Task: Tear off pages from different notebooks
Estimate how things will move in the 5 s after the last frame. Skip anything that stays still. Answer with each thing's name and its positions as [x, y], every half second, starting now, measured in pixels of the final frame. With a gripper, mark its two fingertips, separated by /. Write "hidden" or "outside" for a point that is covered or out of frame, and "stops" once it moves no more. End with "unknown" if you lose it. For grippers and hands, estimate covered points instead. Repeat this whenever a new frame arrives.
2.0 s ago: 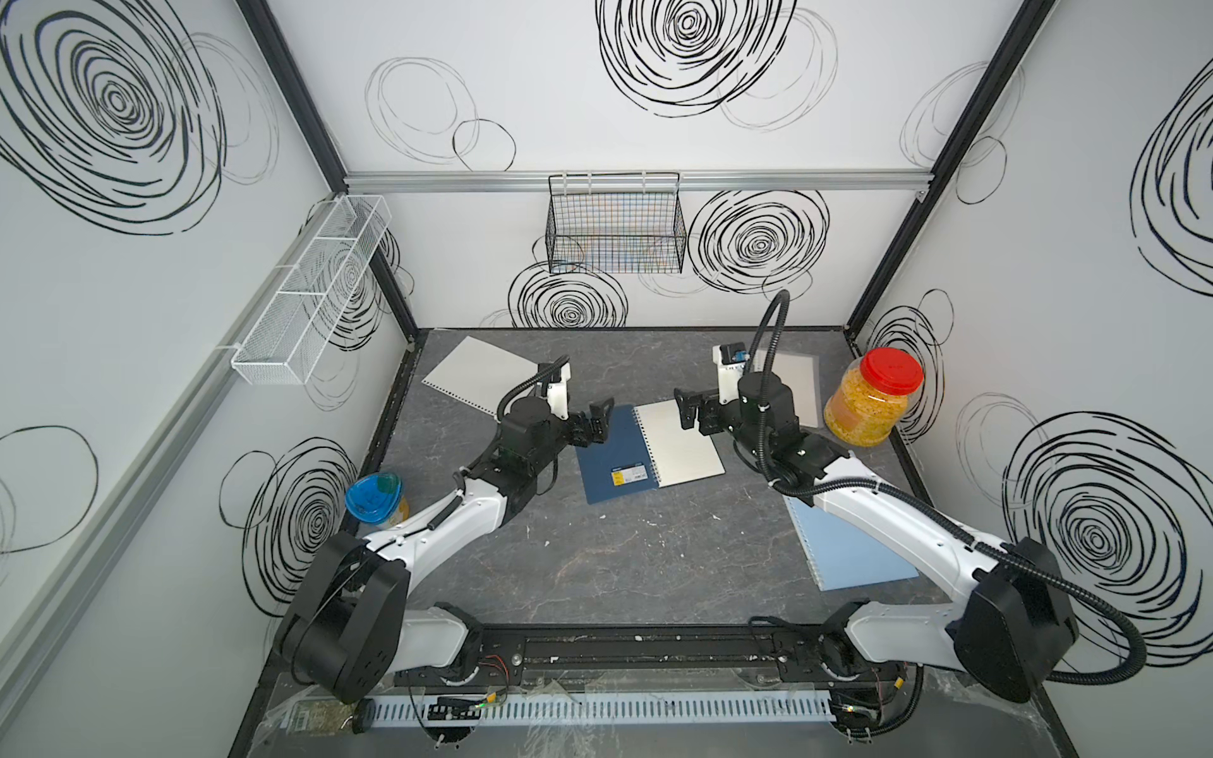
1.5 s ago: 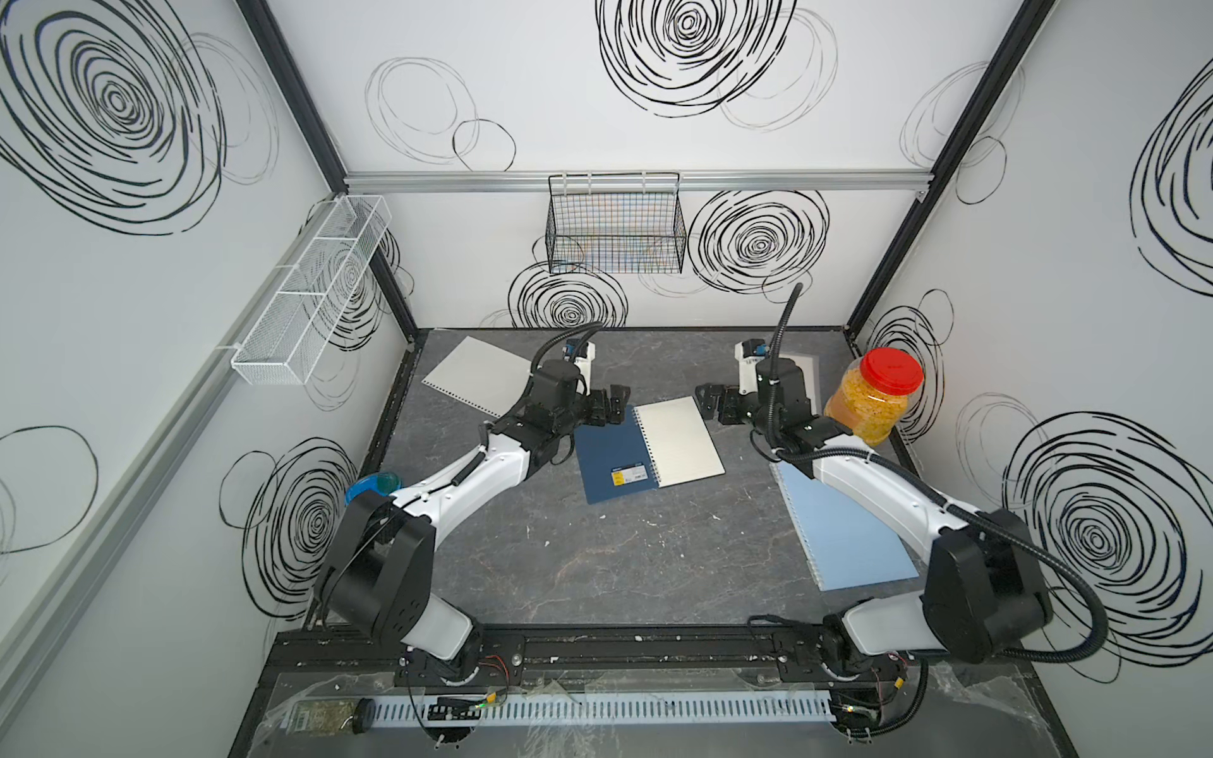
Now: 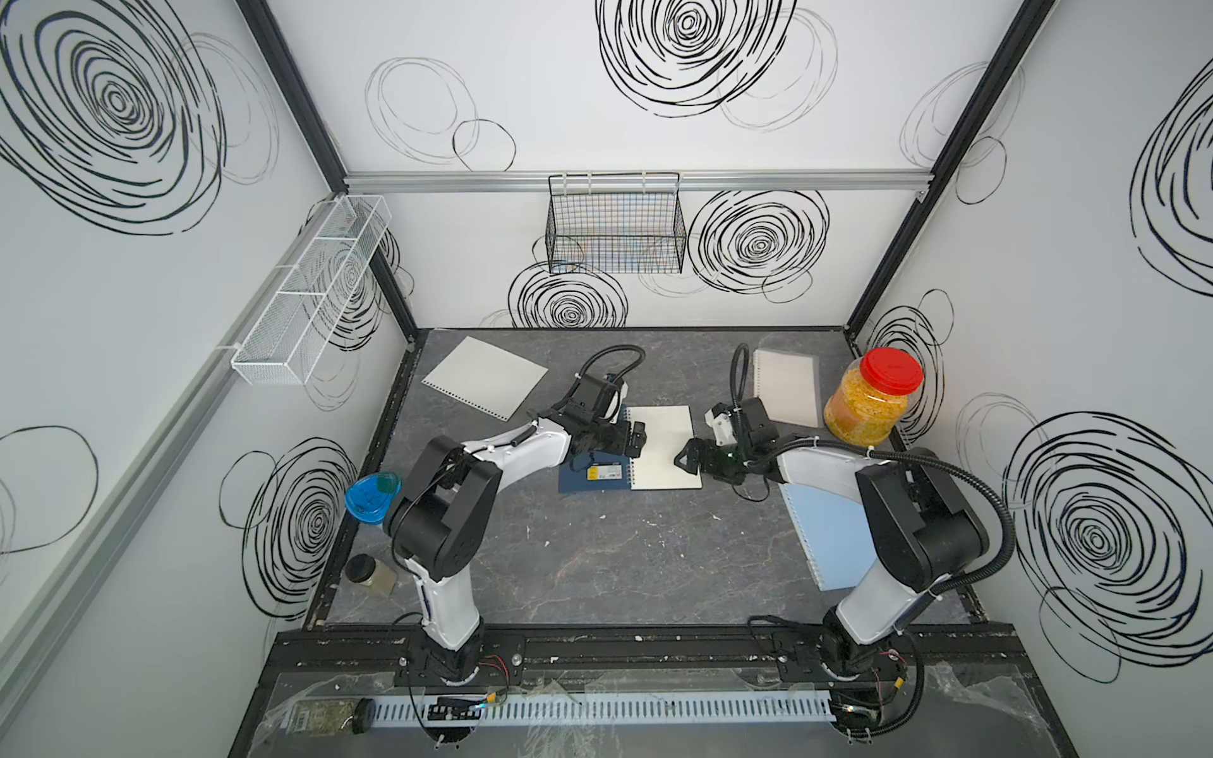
robot's left gripper: [606, 432]/[646, 440] [634, 428]/[671, 452] [659, 440]/[693, 469] [665, 457]/[697, 486] [664, 473]/[691, 502] [667, 477]/[688, 501] [668, 479]/[678, 490] [669, 479]/[671, 481] stops
robot's right gripper: [676, 462]/[706, 471] [708, 433]/[739, 445] [719, 446]/[749, 460] [721, 446]/[751, 459] [724, 443]/[754, 457] [724, 443]/[751, 457] [710, 450]/[734, 462] [689, 464]/[712, 473] [687, 472]/[707, 482] [682, 481]/[699, 490] [681, 481]/[698, 490]

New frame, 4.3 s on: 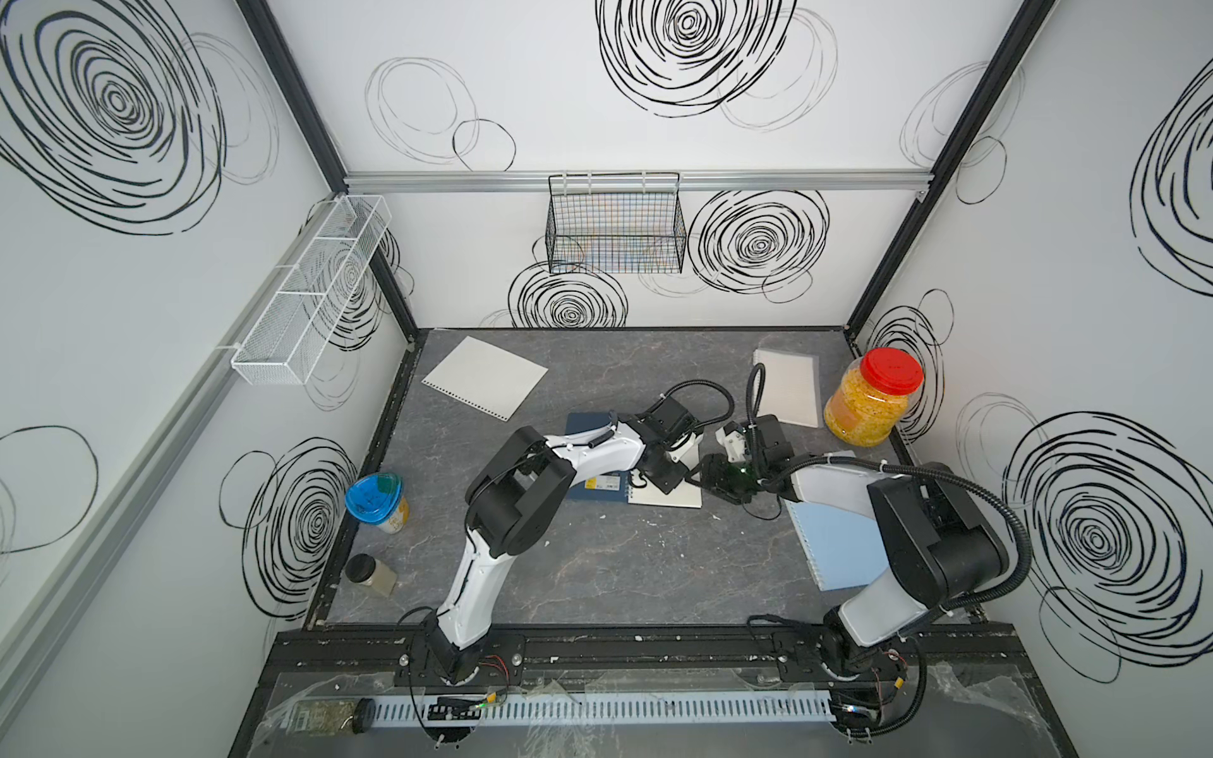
robot's left gripper: [669, 480]/[669, 480] [669, 480]/[669, 480] [669, 480]/[670, 481] [669, 480]/[669, 480] [668, 478]/[669, 479] [657, 454]/[673, 464] [615, 432]/[632, 438] [618, 440]/[629, 444] stops
robot's right gripper: [685, 480]/[704, 490] [681, 481]/[698, 490] [681, 480]/[697, 489] [681, 479]/[692, 485] [690, 490]/[691, 491] [693, 492]/[694, 493] [693, 492]/[694, 492] [686, 482]/[692, 487] [682, 458]/[691, 466] [679, 432]/[687, 439] [680, 424]/[680, 425]

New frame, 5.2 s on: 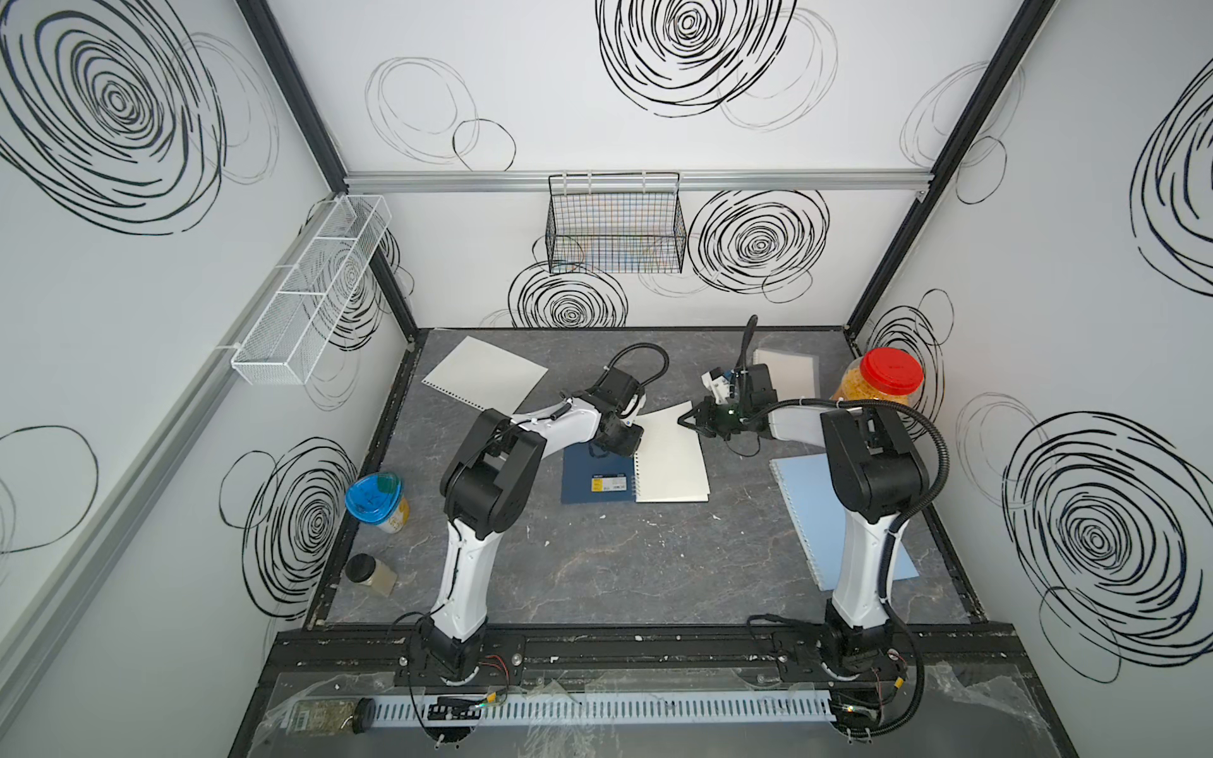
robot's left gripper: [627, 445]/[633, 448] [627, 443]/[637, 447] [615, 424]/[626, 427] [613, 424]/[625, 427] [611, 423]/[622, 427] [609, 421]/[614, 424] [610, 421]/[611, 421] [607, 417]/[610, 418] [622, 397]/[630, 400] [650, 421]/[659, 425] [642, 421]/[650, 424]
robot's right gripper: [679, 421]/[680, 421] [681, 414]/[683, 415] [679, 411]/[684, 414] [679, 407]/[684, 409] [677, 406]/[683, 409] [674, 407]/[675, 407] [614, 449]/[615, 448] [627, 445]/[628, 445] [639, 436]/[640, 435] stops

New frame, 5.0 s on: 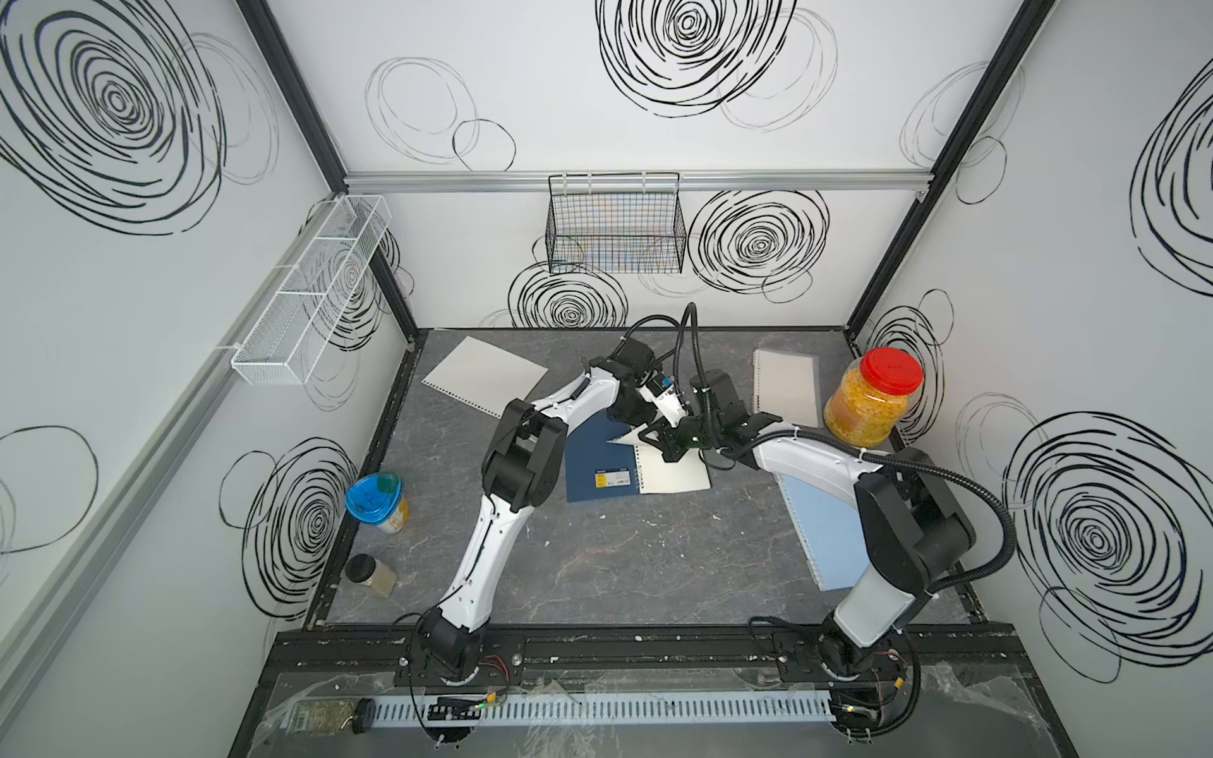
dark blue spiral notebook: [635, 453] [625, 423] stops
cream notebook page: [660, 451] [646, 423] [616, 428] [629, 477] [649, 474] [671, 459] [675, 438] [684, 415] [684, 423] [684, 411] [575, 388]
robot's left gripper: [642, 421]/[650, 424] [635, 395]/[642, 396] [631, 391]/[636, 392] [632, 390]/[637, 391] [623, 382]/[639, 385] [603, 354]/[625, 359] [626, 369]/[643, 380] [646, 380]/[659, 396] [655, 392]/[661, 401] [655, 395]/[656, 396] [557, 386]/[558, 386]
robot's right gripper: [639, 437]/[640, 436] [627, 418]/[628, 417] [598, 439]/[599, 438] [605, 459]/[606, 458] [638, 430]/[639, 429] [660, 414]/[660, 414] [668, 399]/[669, 398] [669, 386]/[670, 385] [670, 385]/[670, 384] [669, 385]/[670, 384] [682, 379]/[694, 372]

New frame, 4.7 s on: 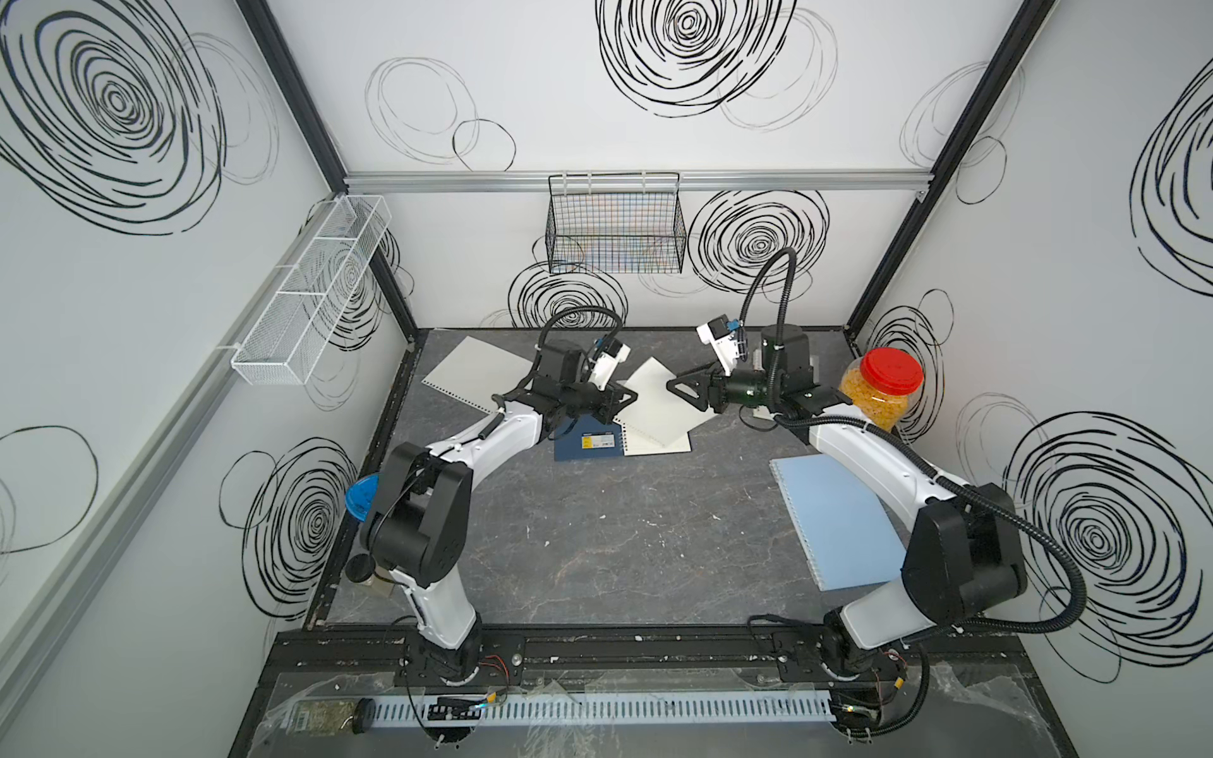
cream notebook page: [661, 402] [517, 379] [457, 396] [446, 375] [436, 354] [469, 384] [470, 401] [468, 411] [466, 419] stops
robot's left gripper: [635, 395]/[635, 396] [509, 387]/[509, 386] [456, 394]/[456, 393] [447, 378]/[447, 378] [455, 356]/[455, 355] [455, 400]/[456, 400] [445, 426]/[451, 414] [434, 442]/[448, 417] [421, 438]/[444, 406] [487, 398]/[517, 376] [561, 463]/[591, 445]
robot's right gripper: [668, 385]/[678, 377] [684, 382]/[696, 376] [685, 384]/[696, 378] [685, 384]/[697, 378] [687, 383]/[699, 378] [691, 385]/[702, 380] [691, 386]/[703, 381] [691, 387]/[703, 382] [692, 387]/[704, 381] [677, 393]/[694, 390] [661, 383]/[686, 384]

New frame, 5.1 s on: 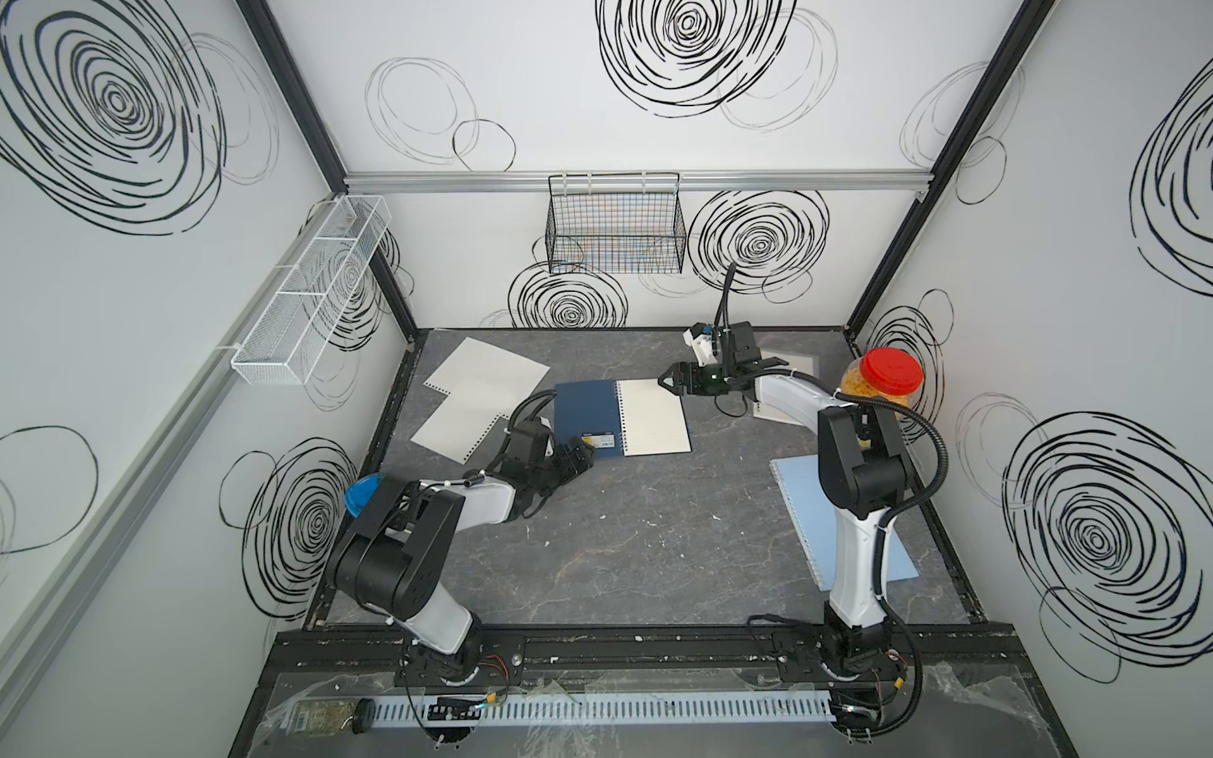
robot's left gripper: [567, 472]/[595, 451] [588, 481]/[604, 453] [590, 469]/[597, 441] [585, 453]/[590, 425] [584, 437]/[592, 412] [585, 420]/[591, 402] [585, 410]/[590, 403] [592, 403]/[592, 402] stops
robot's right gripper: [659, 381]/[684, 382] [654, 365]/[678, 366] [645, 358]/[667, 358] [637, 363]/[658, 364] [632, 379]/[653, 380] [632, 392]/[653, 393] [636, 395]/[657, 397] [654, 395]/[674, 401] [670, 423]/[687, 440] [649, 443]/[662, 466] [657, 423]/[664, 441]

